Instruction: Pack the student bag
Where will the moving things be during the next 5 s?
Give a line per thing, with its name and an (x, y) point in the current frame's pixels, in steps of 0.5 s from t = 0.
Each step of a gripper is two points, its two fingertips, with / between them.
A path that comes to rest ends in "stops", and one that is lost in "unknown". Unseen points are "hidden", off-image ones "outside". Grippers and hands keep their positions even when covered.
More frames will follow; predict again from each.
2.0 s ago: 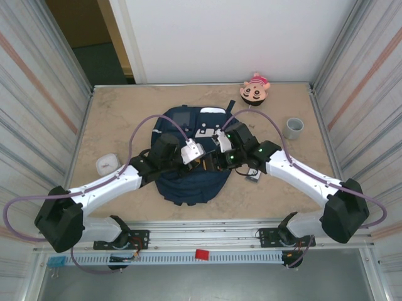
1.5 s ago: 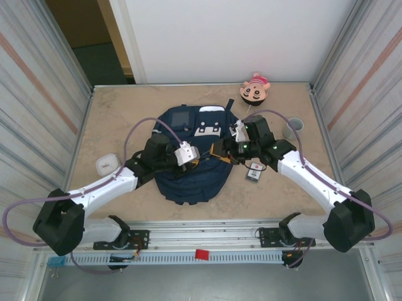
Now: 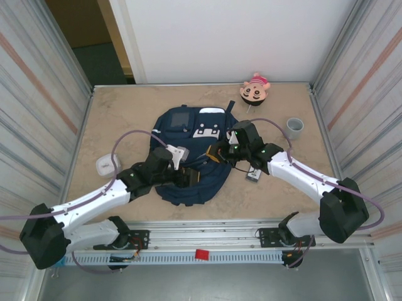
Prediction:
navy blue backpack: (192, 154) (192, 154) (192, 154) (193, 154) (196, 152) (199, 150) (202, 150) (204, 149) (204, 149) (200, 149) (196, 152)
robot's left gripper: (189, 170)/(199, 174) (198, 167)/(204, 169) (204, 166)/(204, 166) (185, 169)/(185, 169) (191, 168)/(191, 168) (176, 160)/(176, 161) (164, 155)/(165, 155) (167, 142)/(179, 156) (190, 143)/(197, 155) (188, 149)/(188, 150) (183, 147)/(184, 148)
robot's right gripper: (207, 154)/(207, 155) (206, 154)/(207, 154) (206, 154)/(206, 155) (216, 148)/(216, 149) (202, 150)/(206, 155) (214, 143)/(215, 145) (216, 143)/(217, 144) (216, 141)/(217, 142) (214, 141)/(215, 142) (212, 138)/(213, 139) (240, 138)/(254, 146)

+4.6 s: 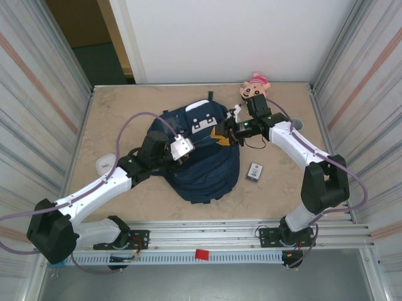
small white-labelled card box: (254, 172) (254, 172) (254, 172) (255, 167) (256, 161) (251, 153) (211, 151) (199, 149) (198, 149) hidden hidden
robot's left gripper: (186, 151)/(187, 152) (183, 146)/(184, 147) (183, 146)/(184, 147) (183, 146)/(184, 147) (182, 144)/(183, 144) (184, 145)/(185, 145) (187, 143)/(188, 144) (187, 141)/(188, 142) (188, 143)/(189, 143) (189, 148)/(190, 150) (168, 152)/(176, 166)
robot's right gripper: (211, 135)/(215, 139) (245, 148)/(261, 157) (244, 173)/(261, 179) (249, 175)/(260, 179) (250, 166)/(260, 171) (245, 156)/(254, 162) (206, 153)/(214, 160) (195, 141)/(204, 153) (201, 135)/(209, 145) (200, 136)/(202, 140) (211, 136)/(212, 138)

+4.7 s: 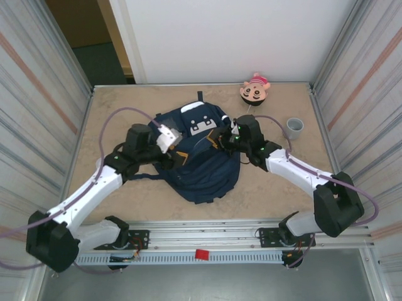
navy blue backpack: (197, 150) (198, 149) (198, 149) (197, 150) (197, 150) (196, 150) (198, 149) (206, 150) (206, 152) stops
robot's left gripper: (178, 144)/(186, 154) (169, 159)/(175, 173) (181, 169)/(181, 169) (180, 169)/(180, 169) (180, 168)/(181, 168) (185, 171)/(185, 172) (189, 166)/(195, 178) (193, 152)/(195, 171) (204, 164)/(204, 166) stops
robot's right gripper: (208, 136)/(208, 138) (211, 137)/(213, 139) (213, 136)/(216, 141) (214, 154)/(226, 147) (205, 172)/(207, 158) (201, 161)/(201, 160) (206, 158)/(206, 157) (217, 161)/(217, 160) (222, 160)/(225, 152) (218, 173)/(230, 170) (213, 169)/(223, 167)

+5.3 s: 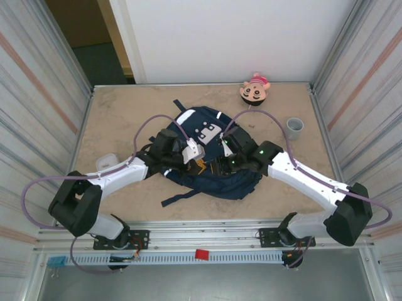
navy blue backpack: (209, 153) (208, 153) (208, 153) (208, 153) (207, 153) (207, 153) (206, 153) (202, 151) (198, 148) stops
robot's left gripper: (206, 165)/(206, 166) (206, 165)/(206, 166) (206, 164)/(206, 165) (206, 163)/(206, 165) (200, 157)/(203, 164) (183, 157)/(194, 156) (197, 171)/(204, 164) (190, 161)/(190, 160) (171, 147)/(174, 145) (172, 166)/(179, 160) (179, 162)/(179, 161)
robot's right gripper: (213, 168)/(220, 167) (216, 168)/(216, 168) (216, 169)/(218, 169) (219, 169)/(219, 169) (236, 166)/(236, 166) (231, 170)/(231, 170) (229, 172)/(229, 172) (226, 174)/(226, 174) (200, 173)/(200, 173) stops

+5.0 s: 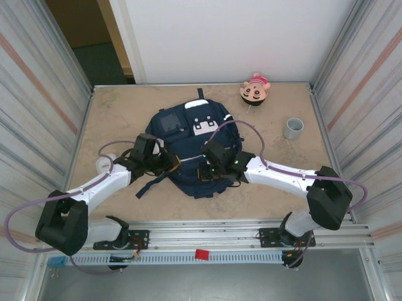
navy blue backpack: (195, 146) (188, 149) (188, 149) (188, 149) (188, 149) (188, 149) (188, 149) (189, 150) (190, 151) (190, 152) (188, 154)
robot's left gripper: (179, 161)/(179, 161) (163, 157)/(166, 154) (175, 147)/(185, 159) (197, 152)/(201, 171) (201, 153)/(202, 158) (201, 156)/(202, 156) (202, 156)/(202, 156) (198, 152)/(198, 153) (201, 154)/(204, 169) (209, 154)/(211, 159) (203, 161)/(203, 162)
robot's right gripper: (201, 174)/(201, 174) (215, 166)/(215, 166) (212, 166)/(212, 166) (213, 166)/(213, 166) (213, 164)/(213, 164) (213, 163)/(213, 163) (210, 164)/(214, 163) (220, 155)/(221, 155) (219, 161)/(219, 161) (218, 162)/(218, 162) (212, 165)/(214, 164)

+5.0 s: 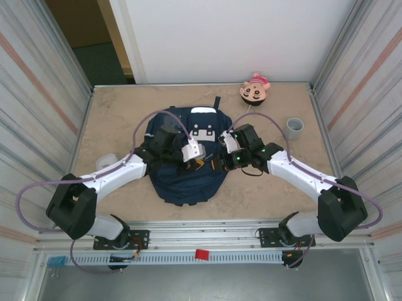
navy blue backpack: (188, 154) (188, 154) (188, 154) (188, 155) (188, 155) (187, 155) (187, 155) (187, 157) (189, 154) (192, 147) (192, 146)
robot's left gripper: (203, 161)/(203, 161) (203, 162)/(203, 163) (200, 161)/(200, 162) (205, 158)/(207, 170) (207, 161)/(208, 166) (205, 164)/(206, 165) (204, 163)/(204, 164) (199, 166)/(199, 167) (205, 161)/(206, 162) (192, 122)/(204, 132) (159, 150)/(171, 149)
robot's right gripper: (212, 165)/(214, 164) (212, 166)/(213, 166) (215, 162)/(216, 162) (215, 165)/(215, 165) (215, 167)/(216, 167) (213, 168)/(217, 167) (216, 165)/(216, 165) (219, 162)/(219, 162) (227, 152)/(235, 153) (231, 143)/(246, 148) (218, 155)/(225, 157)

